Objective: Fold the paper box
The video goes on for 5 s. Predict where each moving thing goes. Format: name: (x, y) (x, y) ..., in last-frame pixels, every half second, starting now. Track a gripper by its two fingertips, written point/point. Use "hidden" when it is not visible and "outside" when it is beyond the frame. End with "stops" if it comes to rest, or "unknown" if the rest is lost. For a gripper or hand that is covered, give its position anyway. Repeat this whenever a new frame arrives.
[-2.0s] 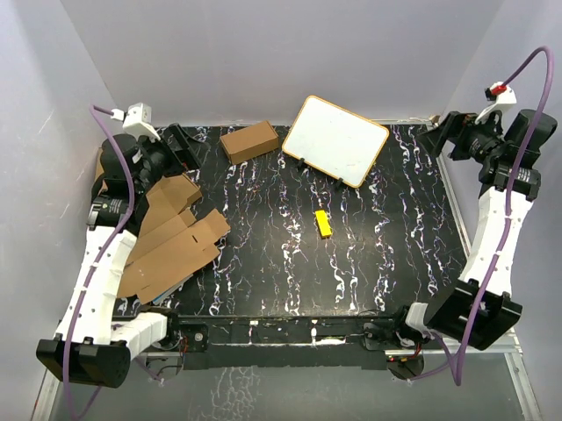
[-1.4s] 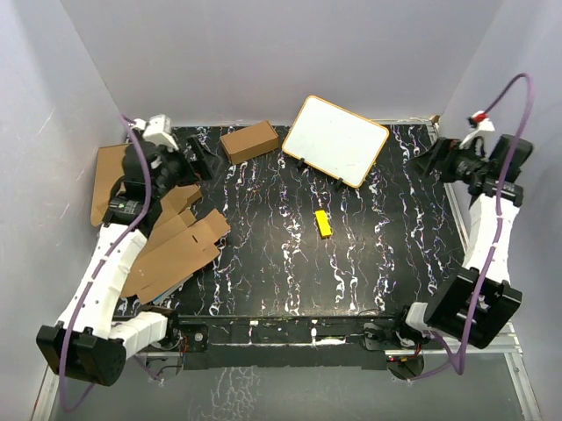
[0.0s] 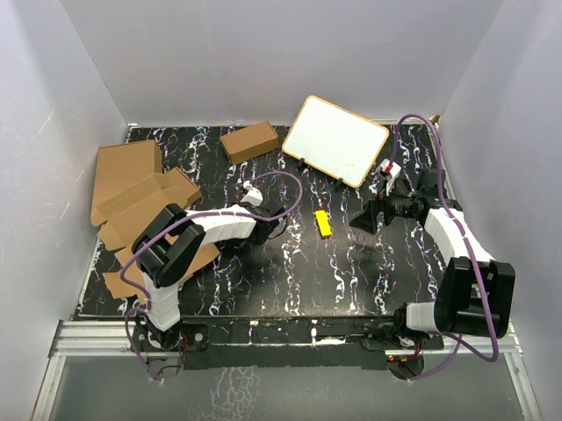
unfolded brown cardboard box blank: (160, 239) (201, 200) (255, 218) (256, 218) (256, 218) (256, 221) (256, 225) (256, 196) (261, 178) (278, 181) (291, 181)
robot's left gripper: (213, 227)/(219, 228) (259, 215)/(260, 215) (280, 217)/(309, 226) (219, 186)/(245, 180) (212, 202)/(228, 195) (216, 200)/(224, 196) (221, 203)/(222, 202) (216, 178)/(217, 178) (220, 166)/(220, 166) (236, 164)/(236, 164) (247, 165)/(247, 165)
robot's right gripper: (349, 222)/(363, 206) (349, 222)/(363, 207) (352, 222)/(366, 208) (331, 232)/(341, 214) (323, 233)/(337, 217) (325, 234)/(338, 219) (325, 231)/(334, 217) (320, 212)/(327, 198) (332, 183)/(339, 175) (331, 174)/(335, 163) (326, 186)/(328, 170)

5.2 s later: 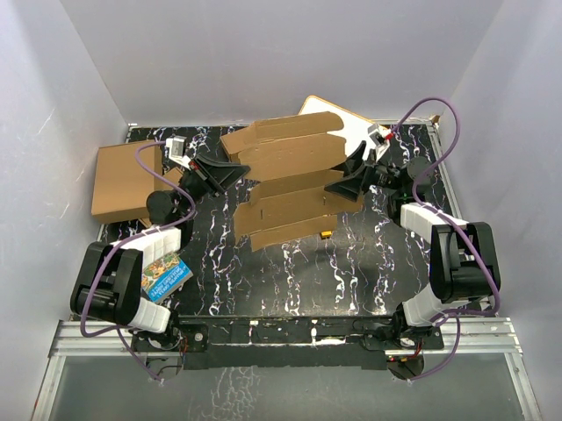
unfolded brown cardboard box blank: (295, 181) (306, 183) (318, 184) (321, 192) (321, 202) (321, 212) (322, 221) (321, 224) (319, 224) (316, 223) (309, 219)
robot's left gripper: (249, 165)/(249, 165) (250, 165)/(250, 165) (217, 155)/(228, 161) (211, 154)/(225, 160) (209, 149)/(225, 156) (215, 158)/(229, 170) (246, 176)/(252, 190) (264, 190)/(267, 202) (273, 197)/(273, 200) (273, 200)/(273, 201) (265, 200)/(265, 201)
robot's right gripper: (324, 185)/(326, 171) (325, 184)/(325, 183) (345, 190)/(345, 189) (353, 188)/(352, 187) (347, 189)/(348, 188) (346, 208)/(346, 206) (342, 216)/(342, 214) (340, 216)/(340, 215) (337, 219)/(337, 217) (336, 217)/(336, 215) (341, 208)/(343, 190)

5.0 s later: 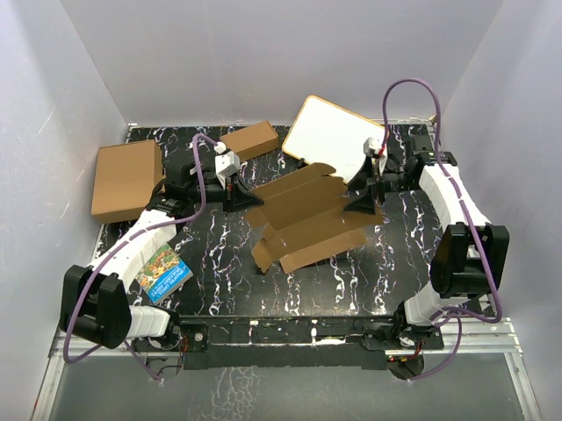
unfolded brown cardboard box blank: (308, 218) (308, 220) (308, 222) (309, 223) (309, 223) (308, 222) (308, 219) (309, 209) (311, 194) (316, 166) (318, 157)
robot's left gripper: (265, 200)/(265, 201) (264, 203)/(264, 204) (264, 203)/(264, 204) (265, 202)/(265, 203) (266, 200)/(266, 201) (266, 201)/(266, 202) (265, 202)/(265, 203) (266, 200)/(266, 201) (219, 160)/(227, 170) (250, 156)/(252, 165) (269, 163)/(268, 175)
robot's right gripper: (343, 207)/(344, 189) (354, 188)/(357, 178) (340, 199)/(341, 192) (337, 211)/(337, 201) (330, 211)/(330, 203) (329, 210)/(329, 209) (329, 211)/(328, 191) (316, 194)/(316, 192) (336, 151)/(336, 150) (338, 133)/(338, 132) (339, 133)/(339, 132)

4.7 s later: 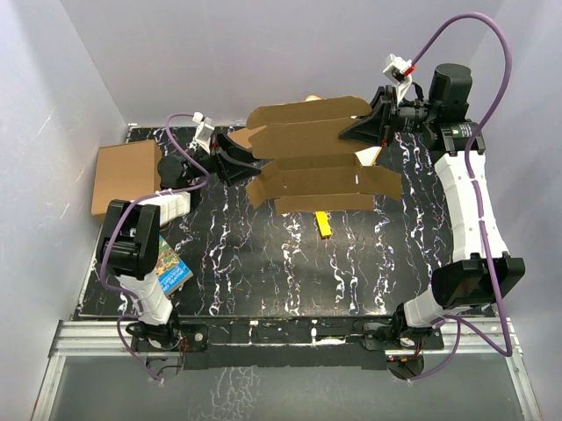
unfolded brown cardboard box blank: (317, 158) (318, 157) (316, 163) (318, 168) (320, 165) (323, 168) (327, 187) (324, 198) stops
robot's left gripper: (260, 157)/(261, 168) (274, 165)/(272, 178) (274, 160)/(274, 172) (281, 165)/(280, 180) (289, 171)/(288, 174) (284, 162)/(283, 175) (221, 135)/(225, 147) (261, 136)/(269, 158) (274, 159)/(276, 172) (283, 172)/(283, 179) (282, 181)/(282, 182)
robot's right gripper: (339, 133)/(339, 131) (339, 132)/(339, 130) (338, 137)/(338, 135) (338, 136)/(338, 134) (337, 138)/(337, 137) (340, 140)/(340, 138) (341, 165)/(341, 164) (330, 175)/(331, 174) stops

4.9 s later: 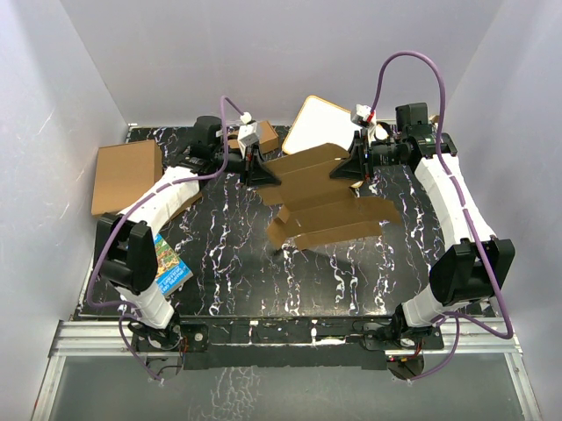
unfolded brown cardboard box blank: (322, 197) (319, 194) (297, 189) (291, 193) (290, 195) (288, 194) (285, 195) (282, 198) (282, 199) (281, 202) (280, 204)
robot's left gripper: (282, 181)/(282, 182) (279, 181)/(279, 182) (258, 180)/(258, 181) (251, 182)/(251, 183) (250, 184)/(250, 185) stops
robot's right gripper: (329, 174)/(329, 172) (329, 181)/(332, 163) (376, 171)/(388, 162) (370, 193)/(374, 193) (353, 201)/(357, 203) (340, 203)/(343, 204) (332, 209)/(335, 210) (327, 214)/(330, 216) (326, 215)/(329, 217) (322, 218)/(325, 220) (320, 218)/(325, 219)

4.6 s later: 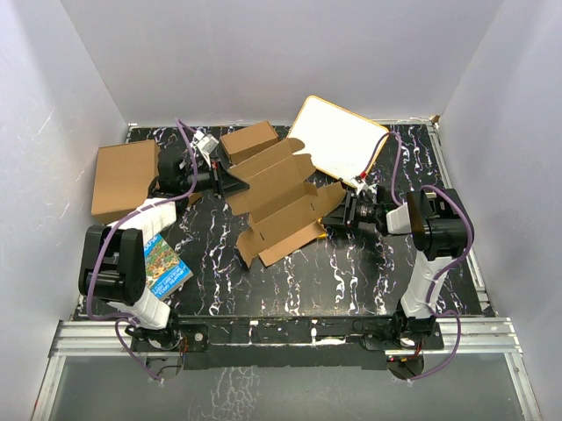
unfolded brown cardboard box blank: (280, 203) (280, 204) (280, 206) (279, 207) (288, 215) (303, 229) (305, 233) (304, 239) (304, 240) (304, 241) (306, 209)
robot's left gripper: (249, 185)/(250, 185) (248, 187)/(248, 187) (247, 187)/(247, 188) (248, 188)/(248, 188) (261, 199)/(262, 199) (274, 208)/(275, 209) (275, 210)/(275, 210) (275, 212)/(275, 212) (275, 213)/(275, 214) (274, 214)/(275, 215) (277, 202)/(277, 202)
robot's right gripper: (321, 220)/(324, 222) (320, 219)/(325, 219) (328, 213)/(332, 212) (326, 219)/(332, 216) (361, 215)/(365, 212) (364, 246)/(365, 242) (355, 252)/(356, 249) (344, 265)/(343, 261) (339, 275)/(338, 272) (333, 270)/(332, 267) (332, 213)/(333, 205)

